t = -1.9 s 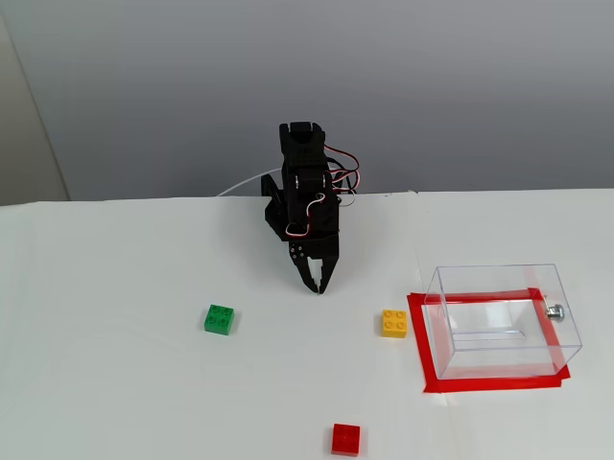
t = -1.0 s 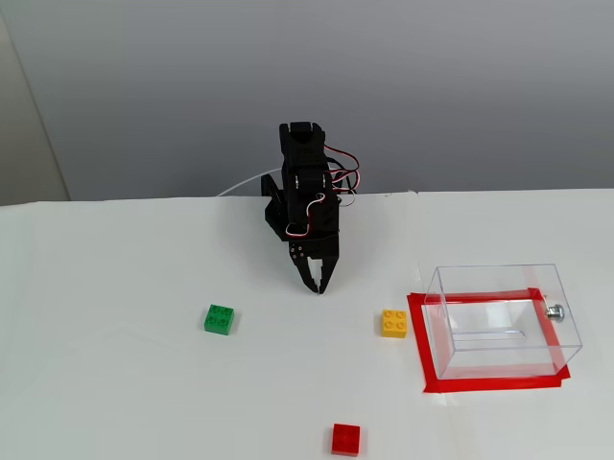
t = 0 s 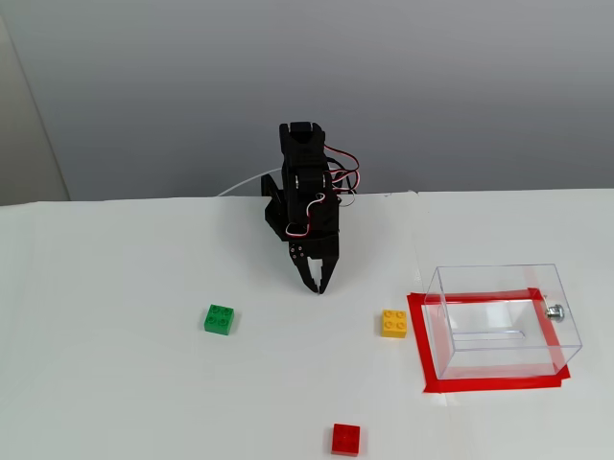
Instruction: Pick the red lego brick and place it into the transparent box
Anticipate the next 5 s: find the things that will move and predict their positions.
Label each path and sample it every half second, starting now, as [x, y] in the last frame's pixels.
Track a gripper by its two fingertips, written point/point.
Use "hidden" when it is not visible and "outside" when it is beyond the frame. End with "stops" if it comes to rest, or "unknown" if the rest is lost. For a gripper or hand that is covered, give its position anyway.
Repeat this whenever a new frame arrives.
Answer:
gripper: [316, 310]/[316, 310] [316, 311]/[316, 311] [324, 313]/[324, 313] [323, 335]/[323, 335] [330, 370]/[330, 370] [350, 392]/[350, 392] [353, 418]/[338, 418] [361, 425]/[323, 429] [364, 440]/[319, 444] [372, 454]/[327, 458] [369, 454]/[325, 458]

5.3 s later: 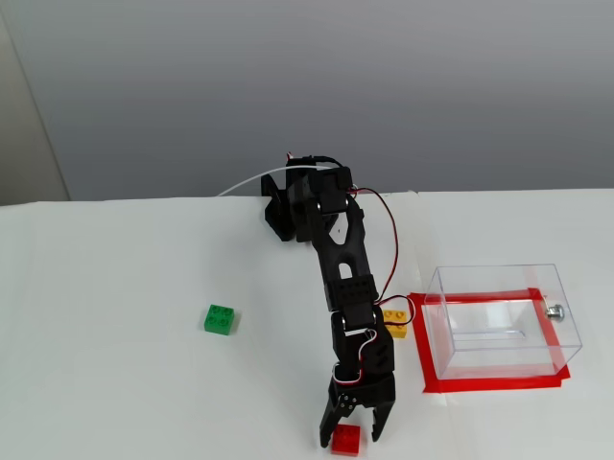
red lego brick: [345, 440] [345, 440] [345, 440] [354, 440] [362, 431] [370, 419] [378, 407] [428, 361] [479, 320] [510, 298] [518, 302]
gripper: [371, 458]/outside [371, 458]/outside [368, 458]/outside [367, 458]/outside [367, 458]/outside [372, 458]/outside [392, 428]/[368, 434] [439, 372]/[418, 382] [501, 329]/[487, 343] [525, 295]/[517, 311] [531, 305]/[524, 320]

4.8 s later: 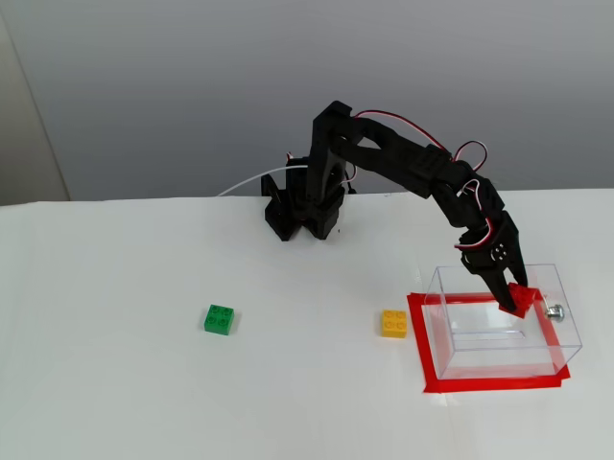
red lego brick: [517, 300] [520, 306] [523, 312] stops
gripper: [526, 306]/[519, 321] [532, 302]/[526, 318] [532, 299]/[523, 326] [521, 301]/[520, 302] [495, 306]/[495, 306] [397, 295]/[396, 295] [332, 286]/[332, 286] [326, 314]/[326, 314] [324, 338]/[324, 338] [319, 321]/[319, 321] [319, 313]/[319, 313]

